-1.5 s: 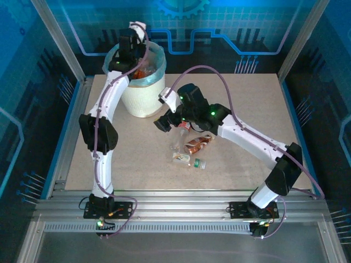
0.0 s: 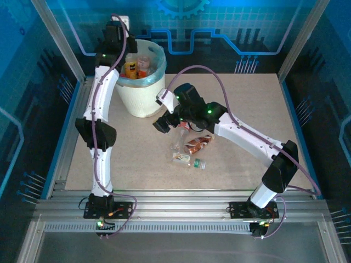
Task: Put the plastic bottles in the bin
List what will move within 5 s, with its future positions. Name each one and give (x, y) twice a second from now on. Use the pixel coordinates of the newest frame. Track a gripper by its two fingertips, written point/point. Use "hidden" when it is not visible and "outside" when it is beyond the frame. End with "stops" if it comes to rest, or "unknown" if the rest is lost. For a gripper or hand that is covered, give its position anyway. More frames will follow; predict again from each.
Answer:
clear bottle with green and white label: hidden hidden hidden (200, 120) (203, 120) (196, 117) (188, 119) (183, 124) (169, 109) (154, 90) (139, 70)
robot's left gripper: (125, 38)/(129, 38) (125, 38)/(130, 38) (142, 93)/(151, 96) (150, 108)/(159, 112) (150, 108)/(159, 112) (150, 93)/(163, 97) (168, 94)/(178, 94) (169, 100)/(178, 100) (170, 104)/(175, 105) (152, 85)/(159, 85) (118, 49)/(127, 49)
robot's right gripper: (156, 122)/(169, 105) (173, 109)/(188, 100) (193, 116)/(211, 115) (194, 121)/(208, 121) (198, 125)/(208, 125) (203, 121)/(214, 120) (188, 133)/(195, 126) (184, 134)/(191, 126) (181, 137)/(189, 126) (180, 135)/(194, 120) (174, 128)/(189, 114)

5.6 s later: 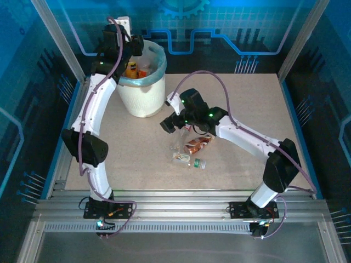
clear bottle with green and white label: (143, 58) (143, 60) (145, 62) (144, 64) (144, 65) hidden hidden (144, 65) stops
robot's left gripper: (130, 39)/(138, 38) (128, 37)/(142, 35) (133, 42)/(143, 40) (142, 62)/(149, 61) (130, 58)/(138, 55) (152, 72)/(164, 74) (172, 114)/(180, 128) (170, 128)/(177, 143) (168, 128)/(174, 144) (167, 128)/(174, 144) (166, 126)/(173, 142)
robot's right gripper: (164, 122)/(178, 108) (161, 122)/(175, 108) (161, 123)/(175, 109) (161, 123)/(174, 109) (166, 119)/(182, 105) (205, 119)/(225, 115) (215, 139)/(233, 141) (201, 144)/(218, 150) (193, 140)/(206, 148) (189, 141)/(201, 150) (193, 139)/(203, 146)

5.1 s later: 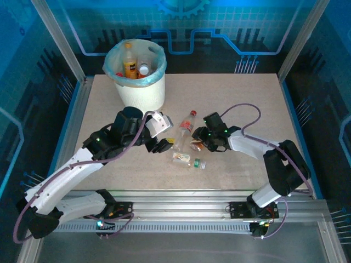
brown coffee bottle: (203, 141) (211, 129) (215, 125) (210, 132) (207, 135) (207, 134) (207, 134) (182, 109) (157, 87) (142, 80) (127, 73)
robot's left gripper: (165, 124)/(173, 139) (172, 109)/(183, 121) (189, 91)/(200, 98) (208, 105)/(214, 111) (212, 110)/(218, 118) (211, 111)/(217, 118) (212, 114)/(215, 118) (196, 96)/(201, 100) (123, 47)/(130, 47) (117, 43)/(123, 43) (111, 53)/(121, 50)
robot's right gripper: (196, 137)/(205, 144) (205, 134)/(214, 139) (210, 133)/(218, 129) (205, 142)/(211, 134) (201, 145)/(207, 137) (203, 145)/(209, 137) (202, 145)/(210, 135) (201, 138)/(215, 125) (201, 132)/(217, 121) (203, 130)/(220, 120) (204, 130)/(221, 121)

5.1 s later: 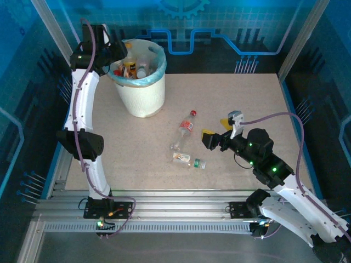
clear tea bottle with green neck band: (187, 161) (187, 161) (187, 161) (187, 161) (187, 161) (187, 161) (187, 161) (188, 161) (180, 150) (170, 142) (165, 146)
robot's left gripper: (112, 53)/(122, 50) (117, 59)/(126, 55) (124, 62)/(134, 59) (125, 63)/(138, 63) (150, 109)/(159, 126) (153, 138)/(157, 158) (153, 135)/(157, 156) (151, 131)/(157, 151) (151, 119)/(160, 143) (161, 120)/(163, 146) (163, 129)/(163, 151)
robot's right gripper: (204, 130)/(221, 121) (198, 129)/(215, 122) (193, 130)/(211, 124) (191, 135)/(207, 125) (188, 171)/(189, 148) (191, 175)/(190, 156) (188, 169)/(189, 153) (188, 168)/(189, 158) (182, 154)/(184, 143) (172, 153)/(172, 140) (166, 158)/(167, 144)

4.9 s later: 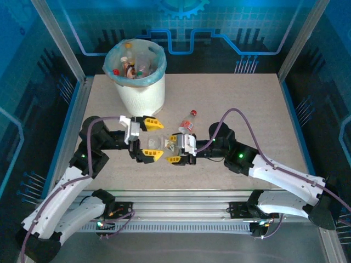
clear tea bottle with green neck band: (166, 146) (163, 147) (160, 149) (159, 149) (159, 147) (160, 136) (139, 93) (138, 74) (139, 61) (145, 61) (145, 64)
robot's left gripper: (163, 127)/(163, 150) (162, 133)/(161, 156) (159, 135)/(157, 161) (160, 134)/(159, 158) (160, 136)/(158, 156) (158, 125)/(160, 141) (133, 80)/(145, 90) (110, 50)/(123, 50) (126, 58)/(139, 59) (124, 55)/(139, 55) (145, 56)/(151, 56)
robot's right gripper: (167, 157)/(167, 143) (164, 159)/(164, 145) (162, 158)/(163, 144) (161, 160)/(161, 145) (160, 159)/(161, 143) (161, 157)/(166, 129) (180, 133)/(197, 113) (186, 132)/(204, 114) (187, 136)/(205, 118) stops

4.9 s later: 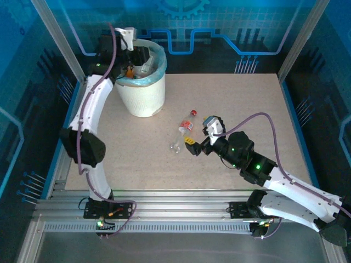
clear cola bottle with red cap and label: (184, 131) (184, 131) (184, 131) (184, 131) (184, 131) (184, 132) (186, 131) (188, 128) (188, 126) (185, 126) (182, 128)
robot's left gripper: (141, 52)/(147, 52) (142, 58)/(151, 59) (128, 59)/(140, 59) (129, 61)/(141, 61) (120, 72)/(136, 74) (127, 96)/(143, 104) (121, 93)/(138, 100) (125, 84)/(142, 87) (162, 92)/(171, 96) (167, 97)/(173, 102) (173, 101)/(175, 106)
robot's right gripper: (187, 136)/(204, 120) (187, 136)/(205, 120) (186, 135)/(204, 119) (185, 134)/(203, 120) (180, 120)/(201, 117) (176, 133)/(194, 132) (181, 139)/(191, 139) (185, 134)/(194, 134) (184, 138)/(189, 132) (182, 140)/(186, 132) (179, 144)/(183, 136)

